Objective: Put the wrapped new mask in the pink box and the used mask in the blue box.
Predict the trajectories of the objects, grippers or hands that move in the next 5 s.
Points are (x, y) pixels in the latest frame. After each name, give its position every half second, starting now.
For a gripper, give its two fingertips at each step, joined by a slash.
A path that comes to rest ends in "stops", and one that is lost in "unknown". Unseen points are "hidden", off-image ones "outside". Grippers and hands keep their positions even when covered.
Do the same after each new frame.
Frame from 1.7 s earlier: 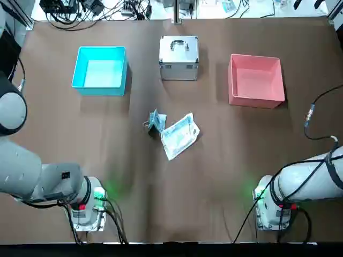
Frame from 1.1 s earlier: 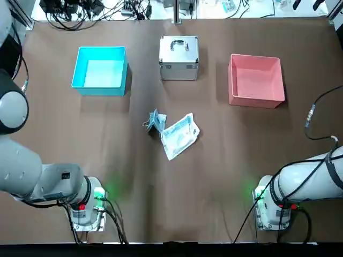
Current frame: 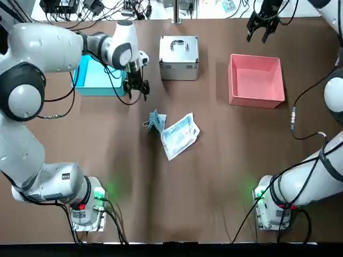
crumpled blue used mask: (156, 121) (156, 121) (157, 122) (157, 123) (156, 114) (146, 90) (125, 56) (112, 53) (106, 58) (106, 67) (108, 73)
new mask in plastic wrapper: (180, 136) (180, 136) (180, 136) (180, 136) (180, 136) (180, 136) (180, 136) (180, 136) (180, 138) (185, 128) (201, 98)
left gripper: (130, 99)/(145, 101) (140, 116)/(155, 117) (147, 128)/(160, 129) (151, 131)/(158, 132) (151, 122)/(154, 123) (141, 96)/(143, 97) (118, 62)/(120, 63) (105, 58)/(107, 59) (100, 63)/(102, 63) (101, 71)/(103, 71) (93, 61)/(103, 61)
right gripper: (248, 41)/(264, 43) (223, 69)/(236, 72) (203, 89)/(215, 93) (194, 105)/(206, 108) (190, 119)/(202, 121) (187, 127)/(198, 129) (186, 130)/(197, 131) (186, 133)/(193, 133) (189, 136)/(192, 136) (195, 125)/(197, 124) (212, 95)/(214, 95)

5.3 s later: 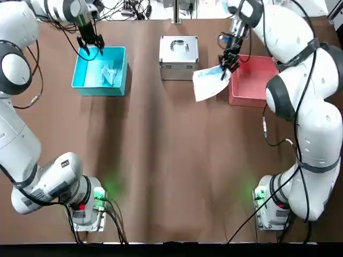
new mask in plastic wrapper: (211, 82) (254, 72) (260, 77) (254, 85) (250, 86) stops
left gripper: (89, 55)/(102, 55) (71, 18)/(89, 19) outside outside outside outside outside outside outside outside outside
right gripper: (222, 79)/(224, 78) (265, 70)/(267, 69) (270, 77)/(272, 76) (265, 81)/(270, 83) (268, 69)/(279, 74) (277, 47)/(289, 52) (293, 26)/(307, 28) (298, 18)/(315, 20) (295, 12)/(314, 13) (298, 9)/(317, 10) (308, 9)/(329, 7)

